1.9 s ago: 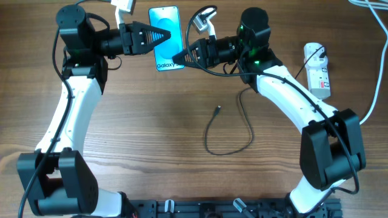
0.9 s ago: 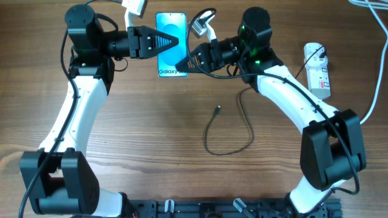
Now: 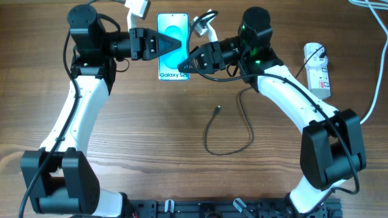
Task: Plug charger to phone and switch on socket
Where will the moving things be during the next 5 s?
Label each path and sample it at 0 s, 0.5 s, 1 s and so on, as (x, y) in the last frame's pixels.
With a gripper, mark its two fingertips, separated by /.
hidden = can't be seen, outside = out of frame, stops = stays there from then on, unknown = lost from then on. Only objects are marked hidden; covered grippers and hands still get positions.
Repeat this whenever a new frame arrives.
blue-screen smartphone: (173, 47) (171, 70) (154, 95) (151, 97) (151, 97) (151, 97) (151, 97) (151, 97) (152, 96) (170, 64) (178, 61)
black charging cable: (247, 117) (247, 117) (247, 117) (247, 117) (247, 117) (247, 117) (247, 117) (249, 118) (252, 118) (241, 113) (239, 113)
robot's left gripper: (179, 44)/(179, 44) (179, 59)/(180, 59) (152, 91)/(152, 90) (149, 91)/(149, 91) (149, 91)/(149, 91) (149, 91)/(149, 91) (149, 91)/(149, 91) (149, 91)/(149, 91) (150, 90)/(150, 89) (174, 61)/(174, 61) (182, 57)/(183, 57)
robot's right gripper: (179, 70)/(176, 69) (195, 61)/(194, 64) (206, 93)/(219, 96) (202, 114)/(209, 115) (215, 114)/(224, 116) (213, 114)/(220, 117) (212, 116)/(220, 119) (219, 119)/(220, 119) (219, 118)/(219, 118) (194, 109)/(194, 109) (188, 110)/(188, 110)

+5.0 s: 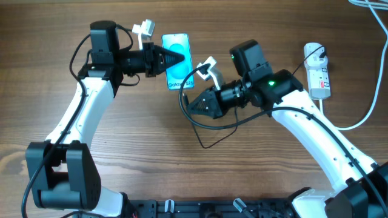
blue-screen smartphone: (178, 61) (181, 59) (182, 58) (182, 59) (182, 60) (182, 60) (180, 58) (180, 59) (190, 68) (194, 70) (194, 69)
robot's left gripper: (182, 57)/(183, 57) (182, 52)/(182, 52) (186, 56)/(186, 56) (187, 57)/(187, 57) (186, 57)/(187, 56) (186, 56)/(187, 56) (185, 54)/(185, 54) (184, 57)/(184, 57) (194, 66)/(194, 66) (198, 67)/(198, 67) (199, 66)/(199, 66)
robot's right gripper: (188, 110)/(188, 110) (189, 106)/(189, 105) (189, 107)/(189, 107) (189, 104)/(189, 104) (188, 104)/(188, 104) (188, 103)/(188, 103) (184, 99)/(184, 99) (192, 108)/(192, 108) (195, 120)/(195, 120) (199, 115)/(199, 115) (198, 114)/(198, 114)

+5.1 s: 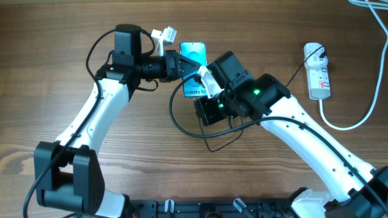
blue-screen smartphone: (195, 69) (193, 67) (190, 64) (190, 63) (189, 60) (189, 61) (178, 63) (179, 65) (183, 67) (186, 69) (189, 75)
black charging cable: (244, 114) (242, 112) (240, 110) (241, 110) (240, 109) (240, 109) (235, 112) (235, 112) (238, 112) (241, 113) (244, 114)
robot's left gripper: (199, 66)/(199, 66) (198, 65)/(198, 64) (195, 61)/(195, 61) (194, 61)/(194, 60) (193, 58)/(193, 57) (192, 57)/(192, 57) (180, 58)/(180, 58) (188, 65)/(188, 65) (187, 63)/(187, 63) (169, 51)/(173, 48) (134, 52)/(137, 41)
robot's right gripper: (199, 113)/(199, 113) (197, 109)/(197, 109) (193, 104)/(193, 104) (195, 103)/(195, 103) (193, 99)/(193, 99) (192, 98)/(193, 98) (198, 87)/(222, 80) (182, 91)/(190, 86) (183, 85)/(183, 85) (184, 85)/(184, 85) (192, 89)/(193, 89)

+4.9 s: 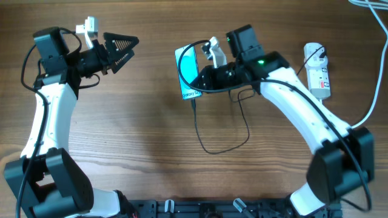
blue-screen smartphone: (189, 71) (188, 83) (188, 87) (190, 91) stops
black charging cable: (243, 113) (245, 115) (245, 115) (245, 117) (244, 117) (243, 117) (245, 117) (255, 115) stops
robot's right gripper: (192, 86)/(193, 86) (191, 96)/(192, 96) (193, 96)/(194, 96) (194, 101)/(198, 101) (192, 100)/(200, 100) (194, 98)/(206, 99) (232, 76)/(261, 78) (289, 72)/(318, 82) (257, 78)/(280, 86) outside (361, 28)/(368, 54)

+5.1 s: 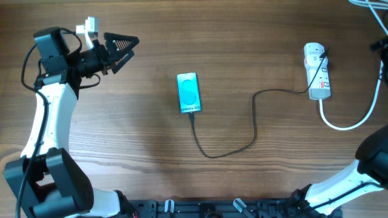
robot's right gripper: (374, 46)/(387, 72) (341, 73)/(361, 93) (330, 70)/(351, 87) (328, 72)/(350, 88) (330, 70)/(352, 85) (327, 70)/(348, 84) (325, 70)/(347, 85) (323, 70)/(346, 84) (325, 72)/(351, 85) (320, 63)/(345, 76) (315, 59)/(338, 71)

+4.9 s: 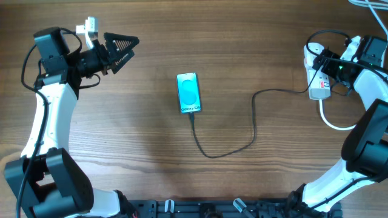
robot's left gripper: (133, 52)/(137, 41) (133, 52)/(137, 41) (133, 52)/(137, 41) (133, 52)/(137, 41) (133, 52)/(137, 41) (133, 52)/(137, 41) (133, 52)/(137, 41) (123, 52)/(140, 45) (131, 85)/(155, 87) (133, 119)/(157, 121) (119, 117)/(147, 120)
robot's right gripper: (315, 60)/(338, 72) (314, 60)/(337, 72) (319, 73)/(344, 86) (323, 76)/(349, 89) (325, 72)/(351, 85) stops

